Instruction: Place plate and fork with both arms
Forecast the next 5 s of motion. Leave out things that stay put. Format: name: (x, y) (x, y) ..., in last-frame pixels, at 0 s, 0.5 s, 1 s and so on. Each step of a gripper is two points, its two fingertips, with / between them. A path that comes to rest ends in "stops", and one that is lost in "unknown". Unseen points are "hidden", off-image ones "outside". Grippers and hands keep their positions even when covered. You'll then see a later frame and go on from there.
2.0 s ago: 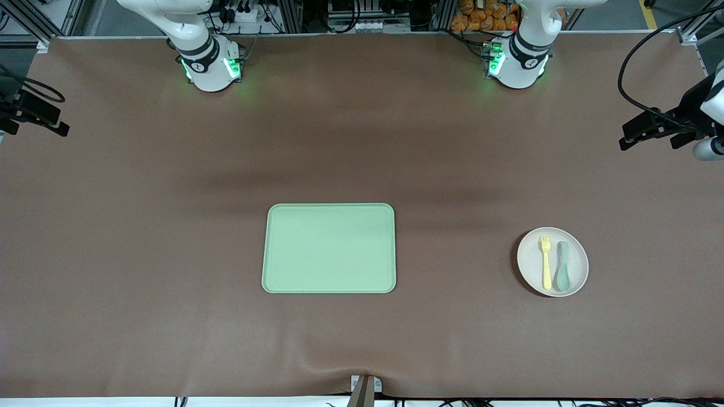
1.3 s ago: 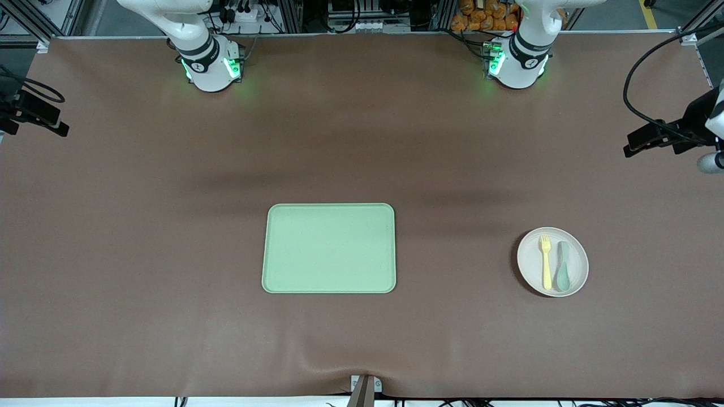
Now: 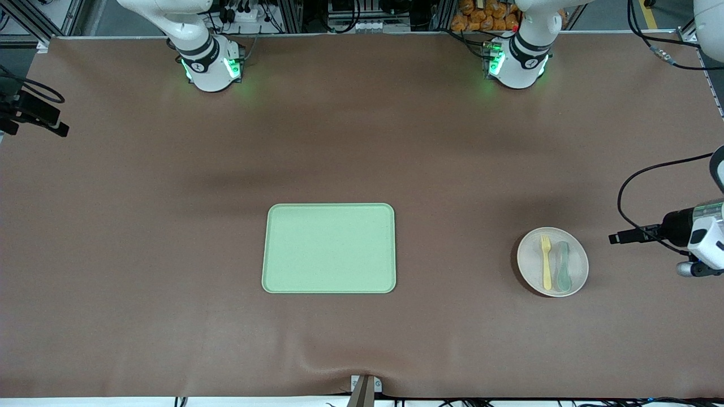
round beige plate: (553, 261) (553, 261) (553, 261) (553, 261) (553, 261) (553, 262) (553, 266) (551, 269) (542, 273) (508, 275) (464, 275)
yellow fork: (546, 262) (546, 262) (546, 262) (546, 262) (546, 262) (546, 263) (546, 266) (546, 270) (537, 276) (503, 278) (460, 277)
pale green spoon: (563, 266) (563, 266) (563, 266) (563, 266) (563, 266) (564, 266) (564, 269) (563, 272) (554, 276) (521, 278) (478, 277)
robot's left gripper: (616, 237)/(645, 232) (604, 253)/(631, 248) (592, 260)/(617, 257) (586, 262)/(604, 261) (581, 261)/(597, 261) (585, 261)/(591, 261) (587, 261)/(590, 261) (588, 262)/(589, 262) (579, 268)/(580, 268) (552, 271)/(553, 271) (500, 272)/(501, 272)

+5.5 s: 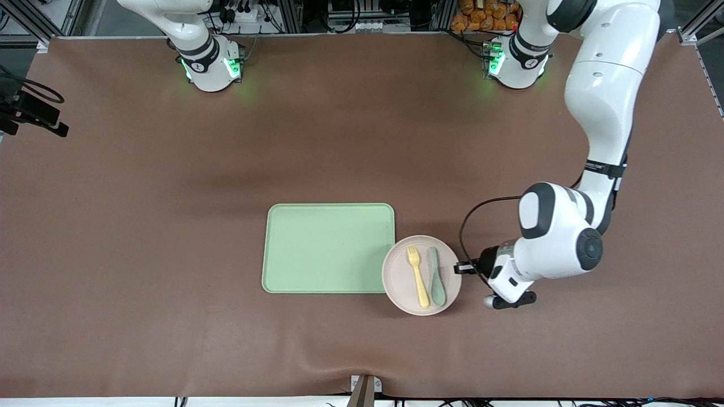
round beige plate: (422, 275) (391, 269) (360, 264) (336, 257) stops
yellow fork: (419, 276) (388, 271) (358, 266) (335, 259) stops
pale green spoon: (436, 277) (405, 271) (374, 266) (350, 259) stops
robot's left gripper: (456, 267)/(458, 267) (411, 258)/(412, 258) (384, 255)/(385, 255) (371, 250)/(372, 250) (368, 248)/(371, 248) (361, 250)/(373, 250) (368, 252)/(399, 250) (412, 268)/(446, 263) (458, 280)/(492, 274) (513, 275)/(551, 272) (546, 231)/(591, 226)
robot's right gripper: (18, 131)/(65, 133) (18, 131)/(66, 133) (24, 136)/(70, 137) (34, 139)/(79, 140) (60, 148)/(99, 146) (97, 162)/(134, 158) (166, 180)/(203, 170) (241, 211)/(276, 197) (286, 237)/(318, 224) (295, 239)/(326, 230) (308, 241)/(337, 234)

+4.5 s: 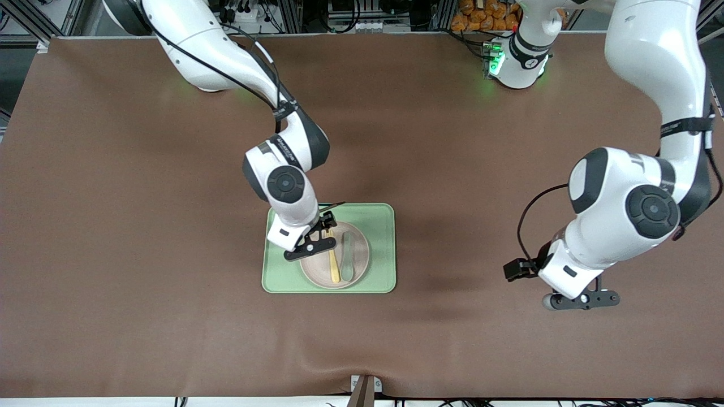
yellow fork: (333, 256) (333, 256) (333, 256) (333, 256) (333, 256) (332, 256) (335, 256) (322, 256) (300, 254) (289, 252) (288, 251)
robot's left gripper: (511, 276)/(549, 273) (545, 234)/(589, 229) (559, 168)/(608, 161) (594, 157)/(641, 148) (621, 153)/(668, 143) (621, 156)/(668, 146) stops
robot's right gripper: (294, 239)/(325, 230) (308, 241)/(337, 234) (308, 244)/(335, 238) (310, 246)/(336, 240) (314, 247)/(336, 242) (322, 246)/(331, 244) (325, 247)/(334, 245) (310, 246)/(320, 245) (283, 245)/(292, 245) (285, 238)/(293, 238) (271, 240)/(296, 241)

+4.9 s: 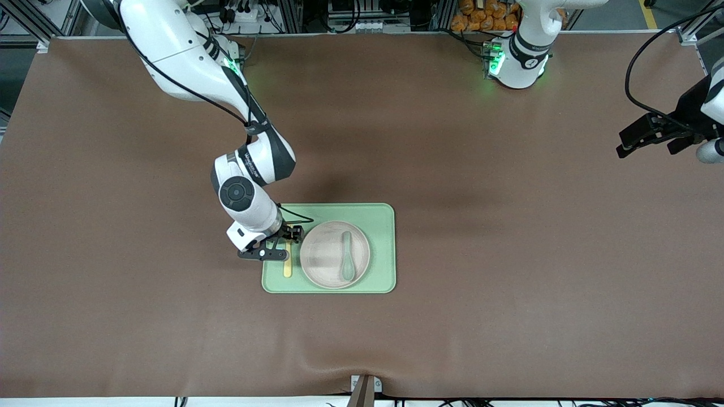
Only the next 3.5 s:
robot's right gripper: (273, 240)/(295, 240) (252, 246)/(282, 246) (174, 243)/(207, 242) (101, 210)/(138, 205) (50, 156)/(94, 151) (30, 120)/(77, 119) (25, 116)/(72, 115) unknown

